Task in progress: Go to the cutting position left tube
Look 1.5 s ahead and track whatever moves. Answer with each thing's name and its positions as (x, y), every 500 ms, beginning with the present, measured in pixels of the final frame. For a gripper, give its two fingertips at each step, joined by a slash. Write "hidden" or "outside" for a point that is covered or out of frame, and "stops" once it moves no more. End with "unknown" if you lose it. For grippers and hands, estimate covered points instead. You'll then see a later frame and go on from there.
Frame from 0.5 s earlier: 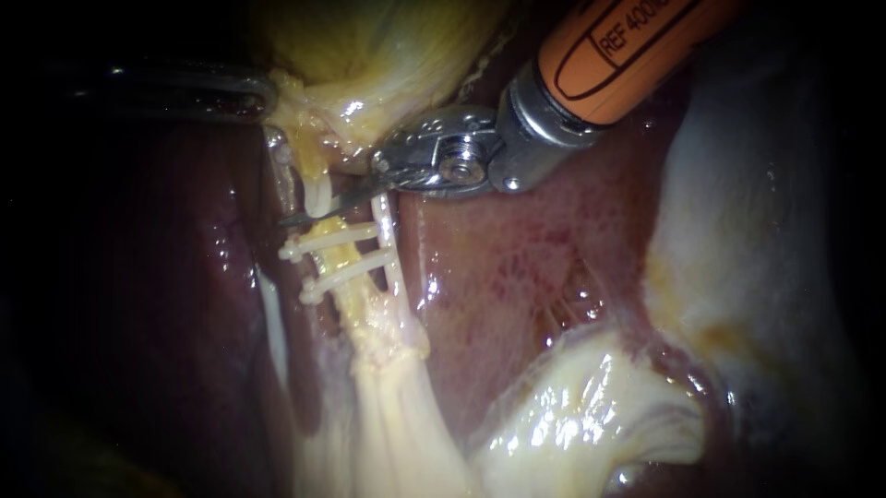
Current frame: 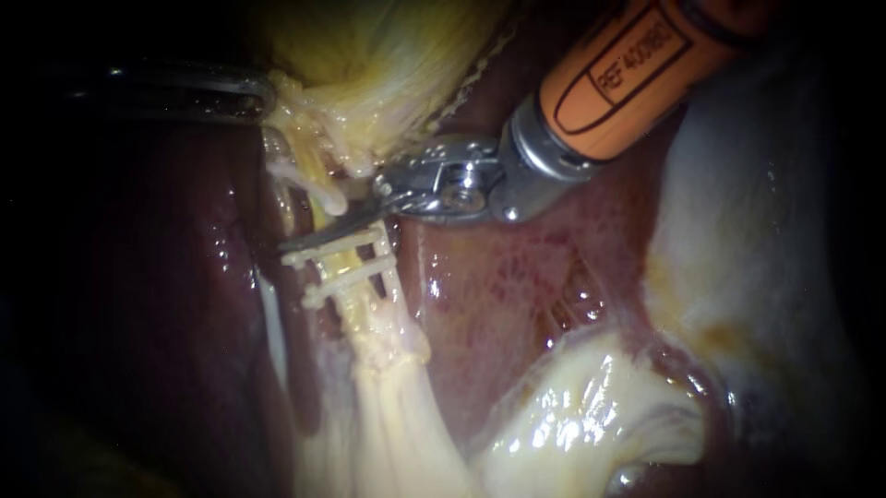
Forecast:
yellowish tube with white clips: (334, 249) (317, 249) (308, 245) (304, 240)
right gripper: (263, 250)/(275, 203) (257, 266)/(253, 206) (231, 251)/(229, 191) (216, 237)/(215, 176)

